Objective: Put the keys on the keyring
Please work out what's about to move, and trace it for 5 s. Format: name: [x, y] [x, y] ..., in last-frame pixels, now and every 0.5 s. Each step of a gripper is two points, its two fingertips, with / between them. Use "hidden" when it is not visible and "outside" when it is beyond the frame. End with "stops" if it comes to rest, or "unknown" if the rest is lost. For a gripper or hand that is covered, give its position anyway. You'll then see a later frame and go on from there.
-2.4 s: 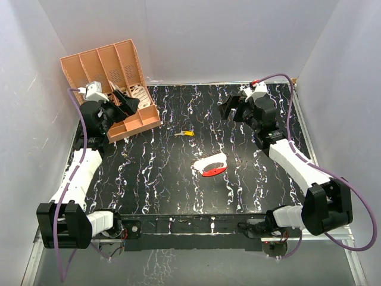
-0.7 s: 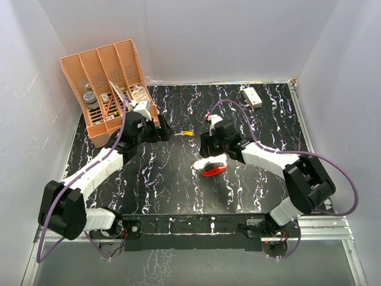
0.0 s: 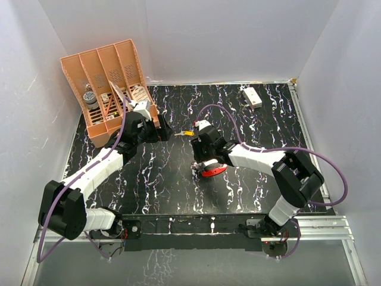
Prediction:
metal keyring holder with red handle: [211, 164] [211, 164] [211, 164] [211, 164] [210, 164] [212, 164] [202, 155] [205, 155] [202, 156] stops
robot's left gripper: [155, 132]/[173, 131] [154, 134]/[172, 132] [154, 134]/[172, 132] [155, 134]/[172, 132] [155, 134]/[172, 133] [156, 134]/[174, 132] [166, 130]/[182, 130] [175, 132]/[188, 136] [189, 140]/[200, 147] [190, 141]/[201, 148] [194, 143]/[202, 150]
robot's right gripper: [195, 157]/[202, 155] [203, 149]/[209, 148] [209, 154]/[216, 152] [208, 154]/[212, 153] [208, 156]/[209, 156] [211, 155]/[211, 155] [208, 149]/[208, 149] [206, 150]/[206, 149] [205, 149]/[205, 149] stops

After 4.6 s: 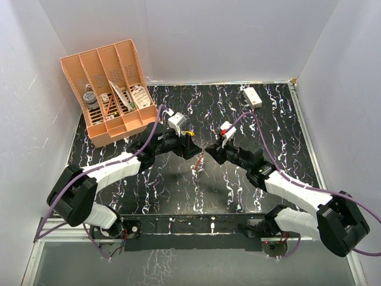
metal keyring holder with red handle: [200, 157] [201, 155] [201, 153] [202, 142] [198, 147] [192, 150] [191, 146] [191, 144] [192, 143] [191, 138] [194, 134]
robot's left gripper: [191, 142]/[201, 149] [194, 143]/[202, 149] [191, 138]/[199, 144] [193, 142]/[202, 151] [197, 146]/[200, 148] [194, 147]/[197, 149] [193, 141]/[195, 144] [192, 139]/[195, 142] [194, 139]/[197, 142] [191, 133]/[194, 135] [194, 130]/[197, 132]
robot's right gripper: [205, 148]/[205, 148] [205, 147]/[205, 147] [205, 146]/[205, 146] [203, 139]/[203, 139] [203, 139]/[203, 139] [207, 134]/[220, 127] [212, 138]/[227, 132] [211, 141]/[220, 135] [202, 144]/[205, 141] [202, 138]/[204, 137] [203, 133]/[204, 134]

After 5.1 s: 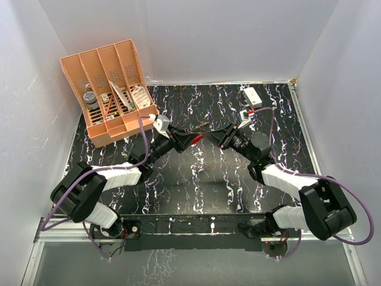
metal keyring holder with red handle: [195, 133] [197, 137] [199, 136] [201, 135] [202, 135] [204, 139] [207, 138] [209, 132] [212, 131] [217, 132] [217, 132]
robot's left gripper: [195, 130]/[198, 132] [198, 132]/[201, 134] [200, 132]/[203, 134] [201, 132]/[203, 135] [201, 132]/[205, 136] [194, 126]/[205, 137] [183, 122]/[196, 128] [183, 121]/[196, 127] [178, 113]/[197, 118] [176, 136]/[188, 137] [178, 126]/[190, 127]
robot's right gripper: [203, 133]/[205, 133] [203, 132]/[204, 133] [203, 130]/[204, 131] [203, 130]/[203, 130] [205, 129]/[205, 129] [208, 130]/[208, 129] [211, 126]/[211, 126] [214, 120]/[214, 120] [215, 120]/[215, 120] [222, 120]/[222, 120] [221, 121]/[221, 121]

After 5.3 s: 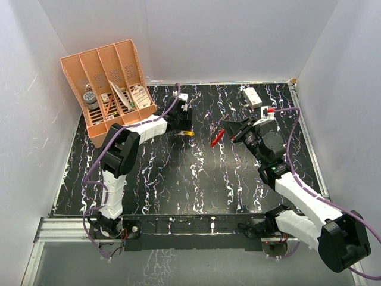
robot's left gripper: [177, 126]/[189, 127] [178, 131]/[191, 132] [181, 139]/[193, 139] [185, 143]/[197, 144] [178, 134]/[190, 135] [182, 133]/[189, 134] [182, 133]/[189, 135] [183, 131]/[190, 134] [185, 131]/[190, 133] [186, 134]/[190, 136] [188, 135]/[189, 136]

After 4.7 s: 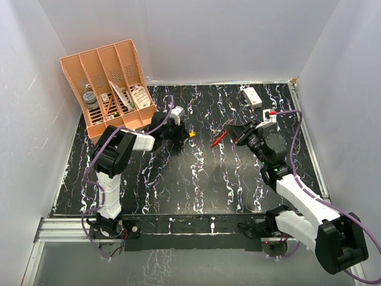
robot's left gripper: [187, 135]/[189, 136] [188, 136]/[189, 136] [184, 139]/[185, 139] [181, 135]/[189, 140] [182, 136]/[191, 141] [178, 141]/[191, 145] [179, 144]/[194, 146] [191, 149]/[207, 149] [179, 148]/[196, 149] [183, 142]/[193, 145] [186, 139]/[192, 142]

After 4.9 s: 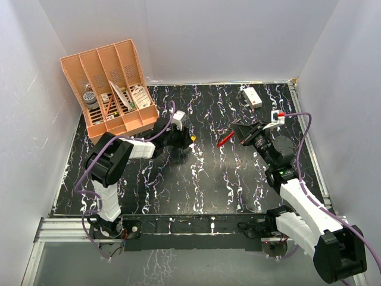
metal keyring holder with red handle: [226, 133] [226, 133] [226, 133] [226, 133] [226, 134] [224, 136] [224, 138] [224, 138] [224, 139] [224, 140] [222, 142]
robot's left gripper: [185, 139]/[192, 142] [188, 139]/[193, 142] [190, 139]/[193, 141] [191, 140]/[192, 140] [191, 139]/[192, 140] [190, 123]/[191, 124] [186, 125]/[195, 128] [187, 134]/[197, 136] [187, 133]/[196, 134] [186, 132]/[196, 133] [182, 122]/[193, 123]
robot's right gripper: [232, 124]/[232, 124] [232, 124]/[232, 124] [232, 124]/[233, 124] [232, 124]/[233, 124] [232, 124]/[232, 124] [229, 127]/[229, 127] [228, 129]/[229, 129] [230, 129]/[231, 129] [231, 129]/[231, 129] [229, 132]/[229, 132] [225, 136]/[226, 136]

